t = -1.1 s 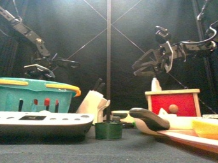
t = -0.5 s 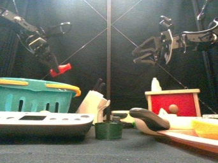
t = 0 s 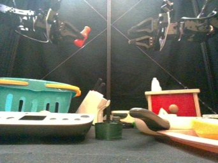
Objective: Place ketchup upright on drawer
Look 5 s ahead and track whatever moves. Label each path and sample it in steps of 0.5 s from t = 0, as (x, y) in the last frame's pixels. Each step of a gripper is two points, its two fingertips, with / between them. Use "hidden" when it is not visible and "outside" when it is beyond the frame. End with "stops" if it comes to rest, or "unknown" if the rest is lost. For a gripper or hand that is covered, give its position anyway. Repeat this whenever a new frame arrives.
red ketchup bottle: (82, 37) (107, 28) (123, 26) (121, 24) (126, 25) (126, 27) (126, 27) (126, 29) (126, 33) (131, 41) (141, 52)
left gripper: (84, 38)/(81, 39) (112, 29)/(108, 31) (127, 26)/(124, 29) (127, 24)/(123, 27) (131, 25)/(127, 28) (132, 26)/(128, 30) (132, 27)/(128, 30) (132, 29)/(127, 32) (131, 32)/(125, 35) (128, 29)/(118, 41) (118, 37)/(109, 48)
right gripper: (128, 32)/(129, 42) (128, 20)/(128, 31) (128, 17)/(128, 28) (134, 13)/(133, 25) (127, 14)/(127, 26) (124, 15)/(124, 26) (124, 16)/(125, 23) (124, 18)/(126, 24) (126, 22)/(127, 27) (130, 29)/(131, 33) (137, 42)/(138, 44)

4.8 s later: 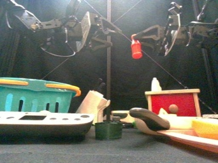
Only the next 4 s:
red ketchup bottle: (136, 48) (147, 58) (158, 68) (166, 76) (153, 81) (151, 82) (155, 81) (155, 83) (154, 83)
left gripper: (122, 32)/(112, 45) (112, 43)/(104, 53) (103, 55)/(97, 62) (96, 63)/(90, 69) (94, 64)/(89, 69) (93, 66)/(88, 71) stops
right gripper: (133, 37)/(134, 40) (143, 48)/(144, 51) (154, 59)/(155, 61) (161, 67)/(162, 69) (148, 72)/(150, 73) (147, 74)/(148, 75) (151, 71)/(153, 72) (151, 75)/(153, 76) (150, 77)/(156, 83)

